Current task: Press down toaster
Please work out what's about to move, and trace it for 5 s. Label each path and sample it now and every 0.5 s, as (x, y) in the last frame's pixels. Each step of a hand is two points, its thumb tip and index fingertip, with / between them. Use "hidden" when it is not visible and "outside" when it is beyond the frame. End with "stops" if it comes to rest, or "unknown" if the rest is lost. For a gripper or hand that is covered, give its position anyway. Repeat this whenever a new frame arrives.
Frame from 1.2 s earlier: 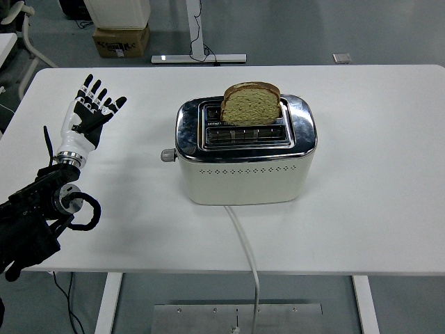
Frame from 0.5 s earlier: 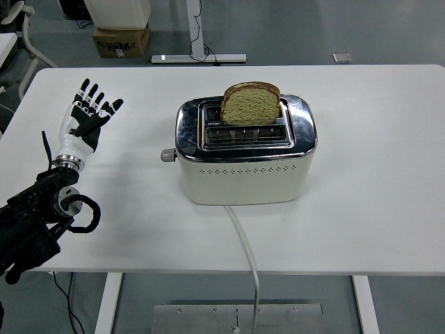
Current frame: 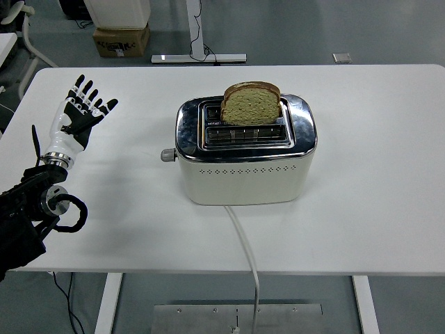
black and white robot hand: (117, 101)/(83, 76) (116, 101)/(83, 69) (119, 111)/(91, 67) (117, 112)/(99, 56) (119, 142)/(116, 82) (121, 169)/(135, 107) (120, 185)/(147, 123) (118, 196)/(151, 134) (117, 206)/(155, 147) (121, 211)/(160, 153) (123, 209)/(161, 151)

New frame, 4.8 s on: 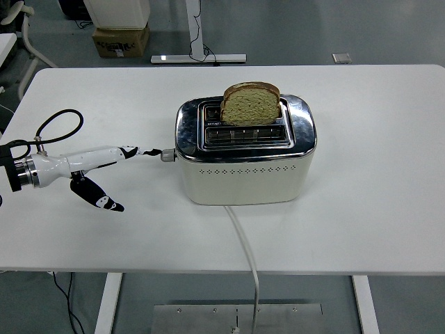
grey toaster lever: (168, 155) (168, 155) (169, 157) (170, 160) (171, 166) (172, 168) (171, 165) (168, 155) stops
slice of bread: (251, 108) (251, 108) (251, 111) (250, 114) (250, 122) (250, 124) (252, 122) (251, 108) stops
black and white robot hand: (123, 209)/(161, 152) (124, 208)/(161, 150) (133, 209)/(170, 150) (133, 214)/(170, 156) (135, 221)/(172, 164) (135, 225)/(170, 167) (131, 229)/(165, 173) (127, 225)/(156, 167) (118, 196)/(133, 132) (116, 157)/(109, 94) (105, 123)/(76, 78)

